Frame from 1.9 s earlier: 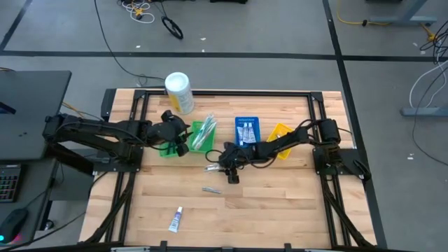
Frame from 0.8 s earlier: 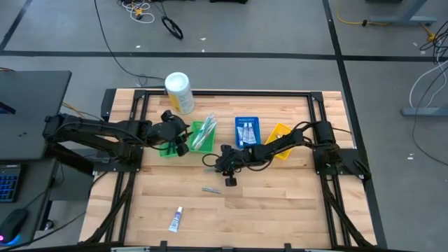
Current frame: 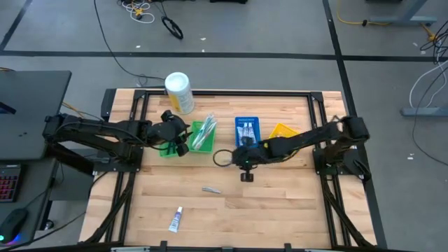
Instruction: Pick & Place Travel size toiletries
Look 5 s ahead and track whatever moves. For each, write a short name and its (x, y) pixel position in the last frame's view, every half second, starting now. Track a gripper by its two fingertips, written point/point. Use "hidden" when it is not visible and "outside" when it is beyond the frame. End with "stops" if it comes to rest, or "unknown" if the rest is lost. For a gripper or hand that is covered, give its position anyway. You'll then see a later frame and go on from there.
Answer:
robot's left gripper: (190, 126)/(193, 132) (190, 126)/(193, 132) (190, 126)/(193, 132) (190, 126)/(193, 132) (190, 126)/(193, 132) (191, 128)/(194, 134) (194, 138)/(196, 145) (202, 163)/(202, 169) (207, 179)/(205, 189) (210, 185)/(208, 194) (209, 186)/(209, 189)
robot's right gripper: (234, 164)/(234, 161) (278, 143)/(280, 140) (289, 144)/(291, 141) (283, 144)/(286, 142) (279, 146)/(283, 141) (269, 141)/(274, 135) (256, 142)/(261, 136) (249, 146)/(253, 140) (243, 152)/(247, 145) (239, 160)/(242, 153) (239, 160)/(242, 153)

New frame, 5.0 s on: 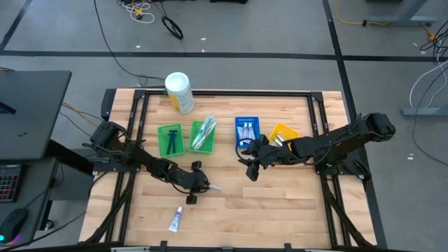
silver nail clipper: (212, 187) (220, 179) (225, 173) (227, 170) (227, 169) (227, 170) (230, 170) (232, 170) hidden hidden hidden
robot's left gripper: (209, 186)/(209, 189) (215, 178)/(215, 181) (226, 174)/(226, 177) (227, 169)/(227, 172) (227, 169)/(227, 172) stops
robot's right gripper: (239, 160)/(242, 153) (229, 182)/(229, 173) (227, 179)/(227, 168) (230, 176)/(230, 170) (231, 172)/(231, 170) (231, 172)/(231, 170) (232, 174)/(233, 172) (244, 174)/(244, 172) (274, 147)/(275, 145) (283, 151)/(284, 150) (276, 149)/(280, 146)

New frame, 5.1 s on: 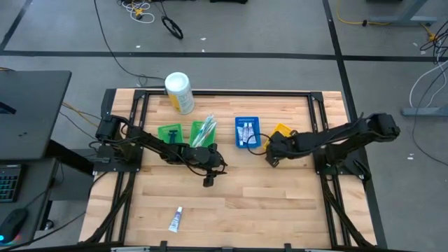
robot's left gripper: (227, 166)/(226, 173) (227, 167)/(227, 174) (215, 172)/(217, 180) (187, 194)/(193, 200) (177, 209)/(184, 213) (175, 211)/(182, 214) (175, 210)/(182, 213) (177, 213)/(184, 216) (178, 216)/(184, 220) (181, 216)/(187, 220) (179, 217)/(185, 223)
robot's right gripper: (275, 149)/(279, 145) (256, 140)/(260, 135) (246, 145)/(248, 139) (240, 142)/(241, 136) (234, 137)/(235, 130) (233, 132)/(234, 125) stops

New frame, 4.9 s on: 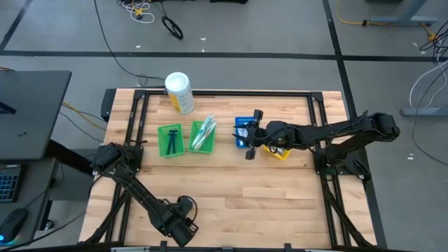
robot's left gripper: (179, 217)/(186, 223) (179, 218)/(184, 225) (181, 219)/(184, 224) (192, 201)/(194, 205) (208, 161)/(210, 165) (227, 140)/(229, 145) (238, 128)/(238, 132) (240, 122)/(241, 126) (242, 122)/(243, 126) stops
robot's right gripper: (233, 134)/(234, 127) (233, 134)/(234, 127) (232, 136)/(233, 129) (233, 133)/(234, 126) (241, 148)/(241, 136) (251, 149)/(252, 137) (253, 140)/(256, 128) (246, 130)/(251, 122) (242, 128)/(246, 121) (243, 123)/(247, 117) (242, 122)/(245, 118)

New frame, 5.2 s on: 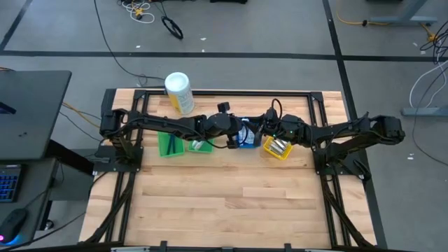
small toothpaste tube: (246, 122) (246, 122) (247, 124) (248, 127) (250, 130) (249, 134) stops
robot's left gripper: (242, 119)/(243, 123) (242, 118)/(243, 122) (242, 117)/(243, 123) (242, 116)/(244, 124) (241, 115)/(244, 123) (241, 115)/(244, 123) (226, 114)/(229, 122) (187, 106)/(191, 114) (175, 120)/(177, 128) (169, 122)/(171, 130) (173, 129)/(174, 137)
robot's right gripper: (243, 121)/(244, 119) (243, 121)/(244, 119) (243, 121)/(244, 119) (249, 121)/(251, 119) (250, 128)/(252, 127) (249, 126)/(253, 122) (252, 121)/(256, 116) (267, 121)/(268, 118) (272, 131)/(272, 131) (279, 139)/(279, 139) (288, 146)/(288, 146)

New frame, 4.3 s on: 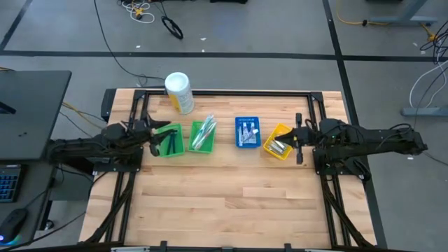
robot's right gripper: (275, 138)/(275, 138) (286, 146)/(286, 146) (286, 148)/(286, 148) (282, 152)/(282, 152) (281, 142)/(281, 142) stops

